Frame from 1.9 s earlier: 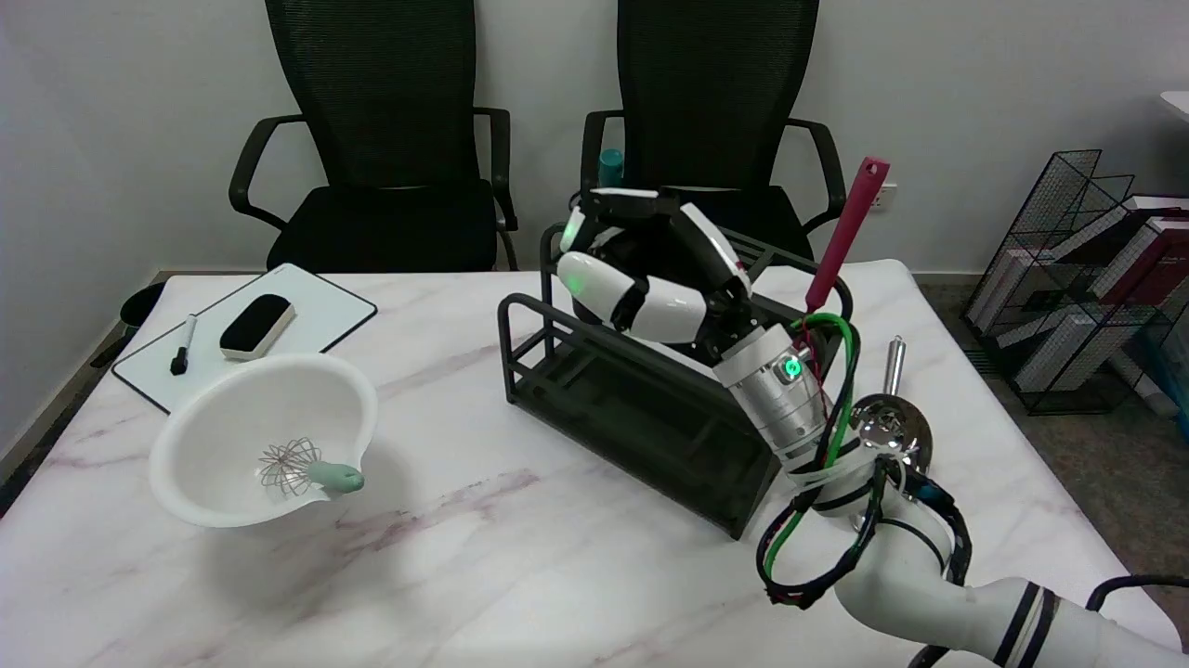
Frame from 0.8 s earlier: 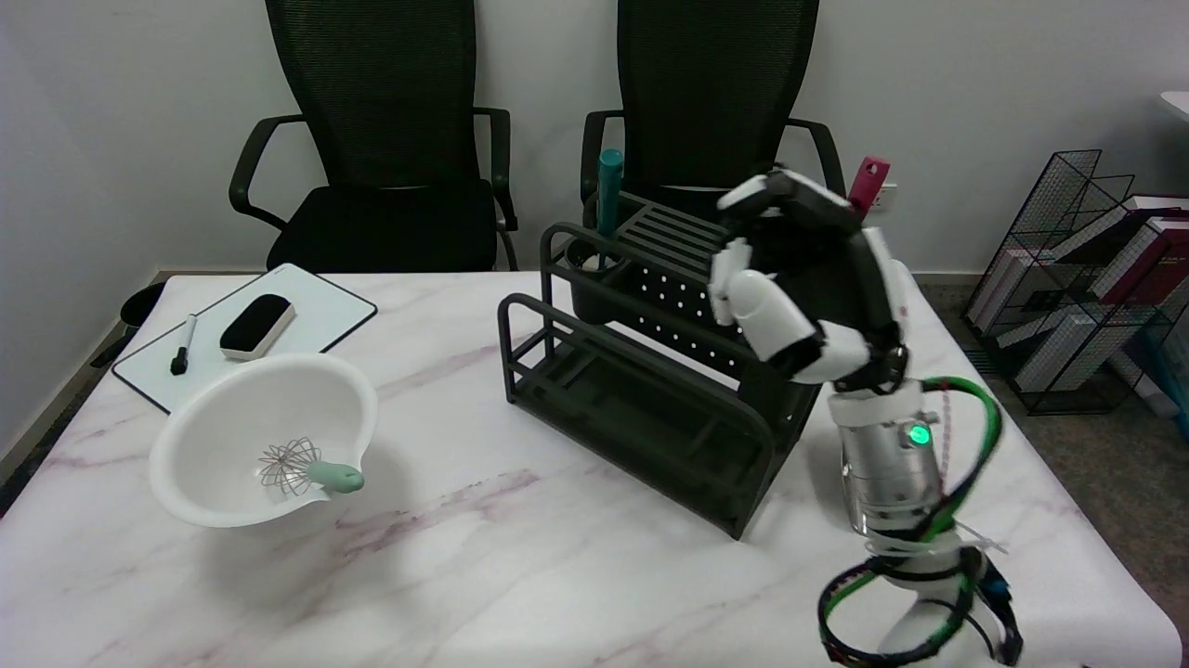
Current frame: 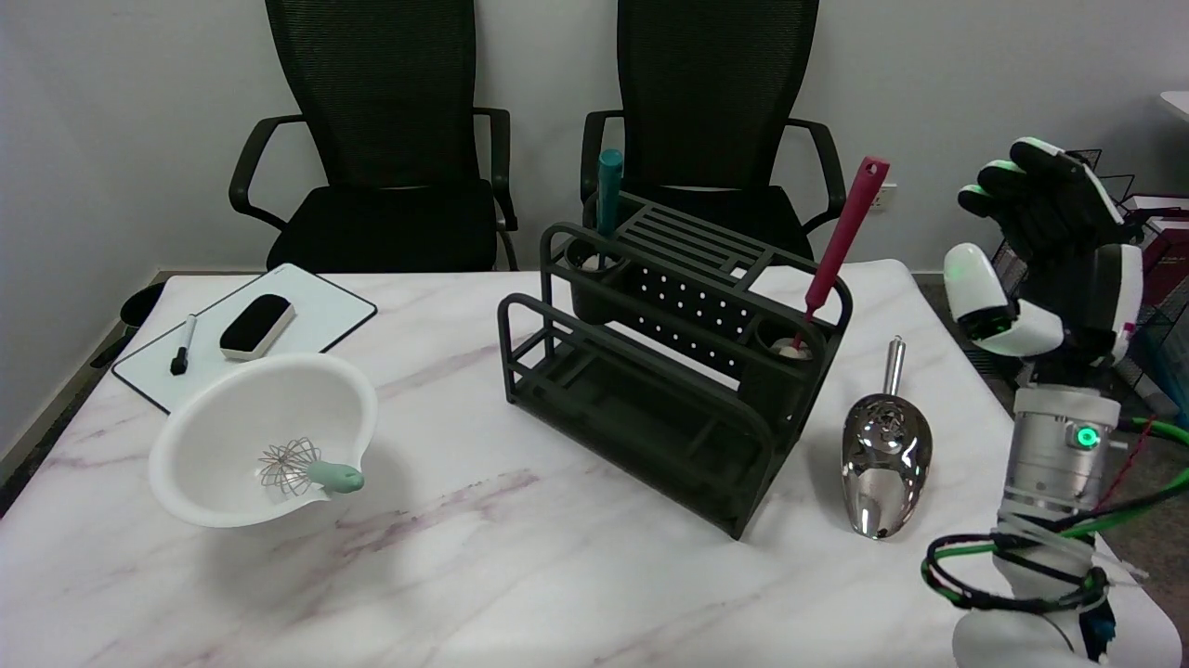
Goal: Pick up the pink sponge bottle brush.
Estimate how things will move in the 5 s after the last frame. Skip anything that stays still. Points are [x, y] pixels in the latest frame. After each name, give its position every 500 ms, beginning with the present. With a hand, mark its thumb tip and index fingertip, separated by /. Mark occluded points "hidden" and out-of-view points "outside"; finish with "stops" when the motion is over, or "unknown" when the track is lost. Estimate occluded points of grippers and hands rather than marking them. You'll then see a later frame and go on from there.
five-fingered robot hand: [960, 252]/[979, 174] [920, 225]/[1003, 130] [966, 192]/[1005, 129] [1002, 171]/[1000, 132] [973, 193]/[947, 153] [923, 206]/[882, 169] [897, 193]/[858, 167] [890, 174]/[845, 150] [878, 184]/[831, 156] [863, 190]/[814, 157] [840, 190]/[801, 167]

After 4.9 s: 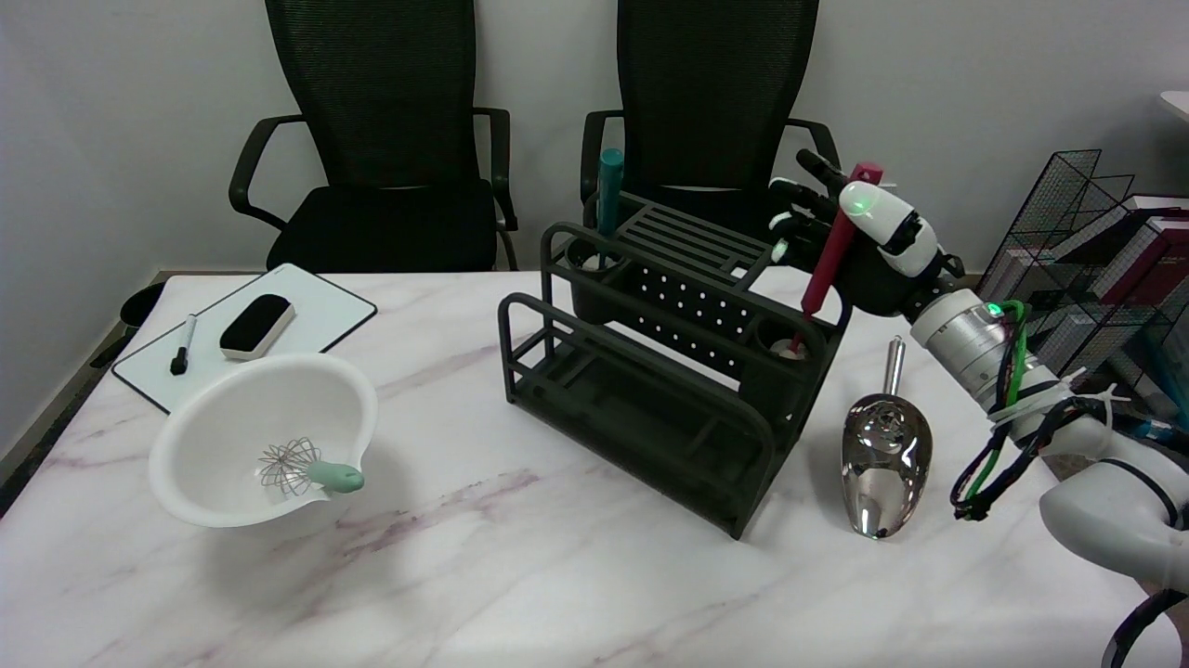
pink sponge bottle brush: [821, 278] [819, 282] [811, 280] [803, 278] [795, 276] [800, 283] [807, 285] [821, 267] [836, 230] [852, 193] [824, 189]
five-fingered robot hand: [845, 191]/[801, 156] [819, 186]/[803, 210] [809, 176]/[793, 213] [800, 167]/[784, 217] [790, 158]/[775, 221] [796, 166]/[778, 231] [804, 169]/[783, 238] [822, 147]/[796, 225] [835, 105]/[808, 190] [848, 62]/[821, 155] [821, 52]/[791, 151]

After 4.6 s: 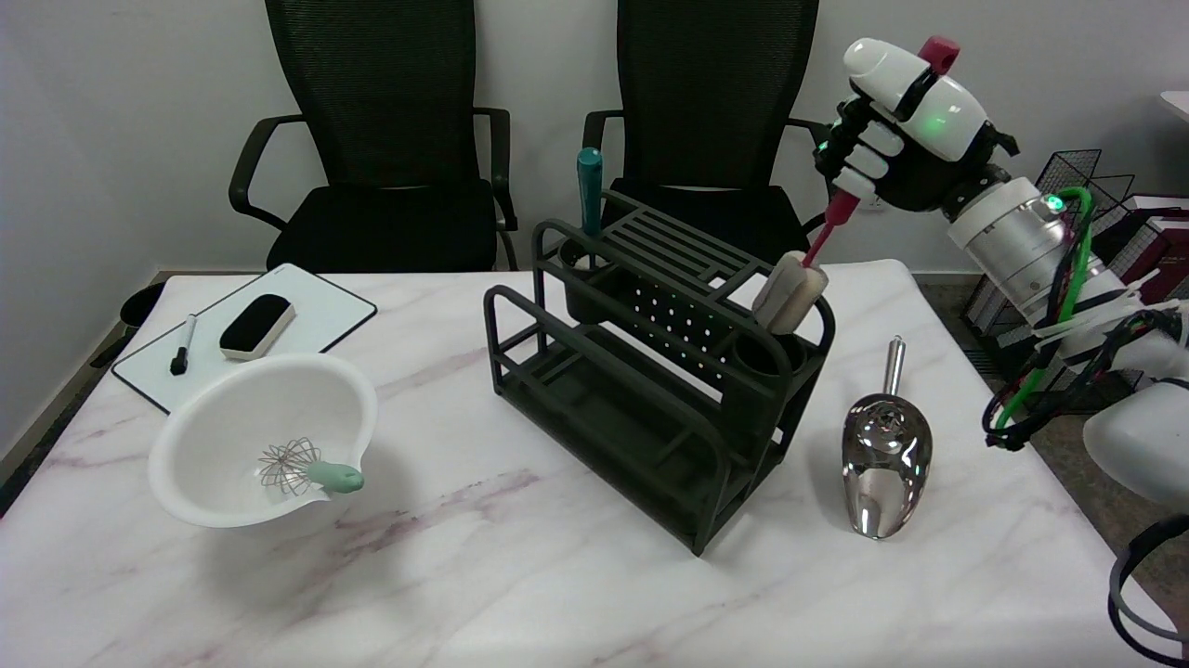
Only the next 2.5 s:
pink sponge bottle brush: [855, 186] [817, 190] [779, 193] [731, 210] [642, 278] [554, 345]
five-fingered robot hand: [851, 54]/[823, 148] [813, 52]/[783, 151] [775, 50]/[743, 154] [725, 62]/[693, 169] [623, 133]/[602, 235] [522, 204]/[511, 301]

